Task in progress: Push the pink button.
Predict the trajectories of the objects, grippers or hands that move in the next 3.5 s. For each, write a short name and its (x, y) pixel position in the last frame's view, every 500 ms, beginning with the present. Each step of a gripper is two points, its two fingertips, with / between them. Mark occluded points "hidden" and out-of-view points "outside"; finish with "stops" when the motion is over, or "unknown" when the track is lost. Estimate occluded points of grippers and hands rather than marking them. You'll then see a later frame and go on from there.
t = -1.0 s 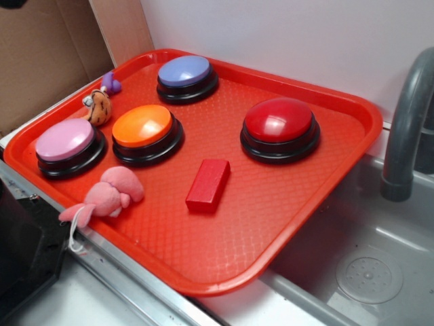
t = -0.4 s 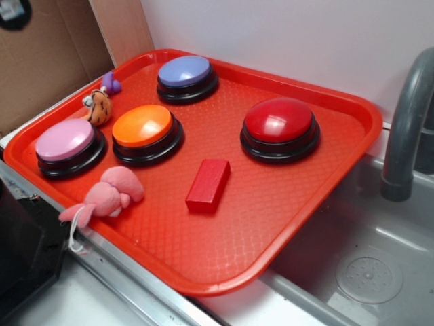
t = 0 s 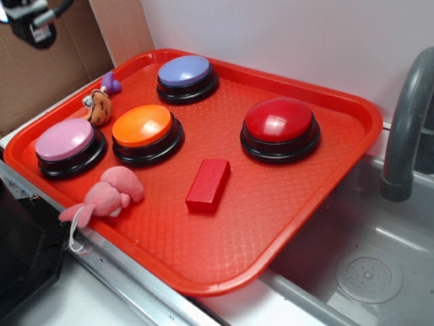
robot's right gripper: (9, 30)/(41, 49) (49, 104)/(74, 123) (55, 126)/(78, 146) (63, 122)/(87, 144) (47, 110)/(72, 128) (47, 105)/(72, 124) (47, 90)/(72, 109) (47, 83)/(73, 101)

